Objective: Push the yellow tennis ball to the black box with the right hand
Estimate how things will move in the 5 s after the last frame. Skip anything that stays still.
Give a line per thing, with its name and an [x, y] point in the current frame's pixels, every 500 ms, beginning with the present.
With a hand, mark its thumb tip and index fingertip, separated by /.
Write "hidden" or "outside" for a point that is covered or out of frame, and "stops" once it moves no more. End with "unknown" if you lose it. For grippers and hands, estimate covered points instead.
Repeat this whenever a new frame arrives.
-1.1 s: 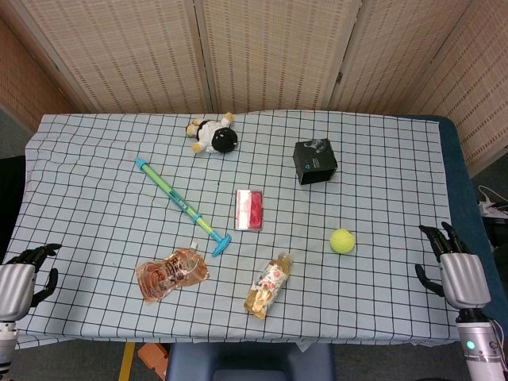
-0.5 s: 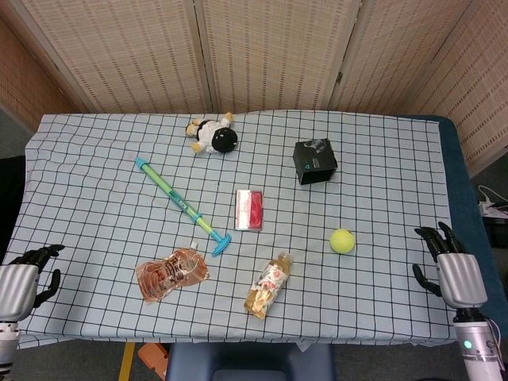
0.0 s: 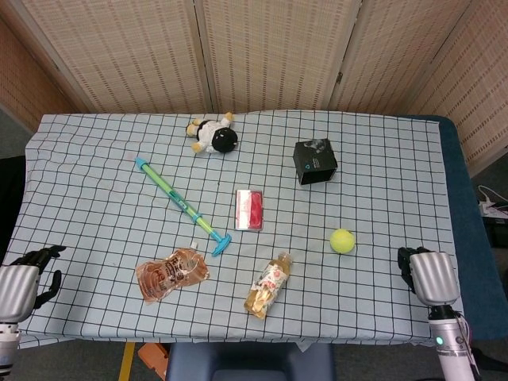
yellow tennis ball: [342, 241] [342, 241] [342, 241] [342, 240] [340, 233] [338, 220] [339, 207] [337, 197] [335, 190] [334, 186] [331, 183]
left robot hand: [58, 271]/[66, 248] [62, 273]/[70, 250] [62, 273]/[70, 250] [60, 272]/[68, 249] [61, 273]/[69, 250] [63, 274]/[72, 251] [65, 275]/[74, 252] stops
right robot hand: [402, 260]/[406, 255] [377, 258]/[380, 257] [359, 258]/[364, 258] [348, 254]/[353, 254] [345, 246]/[351, 246] [344, 233]/[349, 233] [344, 221]/[349, 221] [342, 211]/[348, 211] [342, 202]/[347, 201] [341, 196]/[346, 195] [336, 196]/[340, 192]

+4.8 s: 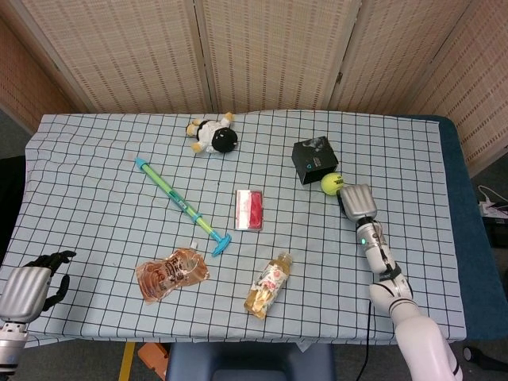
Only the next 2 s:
yellow tennis ball: [333, 184] [329, 182] [324, 178] [319, 170] hidden
right robot hand: [339, 194]/[344, 193] [332, 198]/[333, 190] [325, 214]/[321, 188] [321, 217]/[313, 175] [326, 217]/[322, 173]

